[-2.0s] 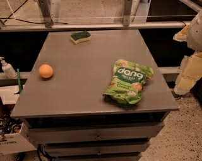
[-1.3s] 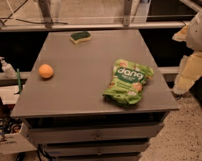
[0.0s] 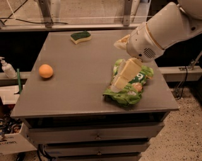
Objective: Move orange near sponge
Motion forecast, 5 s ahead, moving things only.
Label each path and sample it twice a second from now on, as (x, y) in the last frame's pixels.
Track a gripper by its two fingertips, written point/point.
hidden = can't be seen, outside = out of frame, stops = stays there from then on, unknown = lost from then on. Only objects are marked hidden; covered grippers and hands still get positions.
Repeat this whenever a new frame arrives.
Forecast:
robot gripper: (114, 90)/(115, 45) (106, 91)/(109, 48) (99, 92)/(104, 51) (78, 92)/(86, 53) (60, 91)/(72, 55) (49, 87)/(64, 53) (41, 84)/(58, 53) (38, 84)/(55, 54) (38, 86)/(55, 57) (38, 82)/(50, 62) (40, 78)/(47, 66)

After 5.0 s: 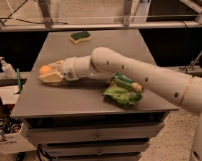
orange: (46, 72) (58, 66) (67, 59) (75, 52) (86, 42) (89, 36) (87, 32) (86, 34) (86, 35) (85, 37) (85, 39)
robot gripper: (40, 78)/(47, 66) (53, 71)/(60, 60) (62, 64)/(69, 53) (69, 56)/(77, 46) (81, 47)/(88, 37) (84, 40)/(91, 31) (82, 36)/(88, 28) (81, 37)/(87, 30) (80, 38)/(87, 31) (80, 41)/(87, 33) (80, 43)/(86, 35)

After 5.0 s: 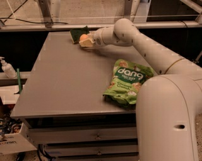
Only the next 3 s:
robot gripper: (80, 43)/(86, 35) (80, 42)/(87, 34) (80, 41)/(87, 32) (76, 45)/(91, 28) (80, 47)/(98, 26) (87, 47)/(107, 27) (94, 48)/(116, 28)

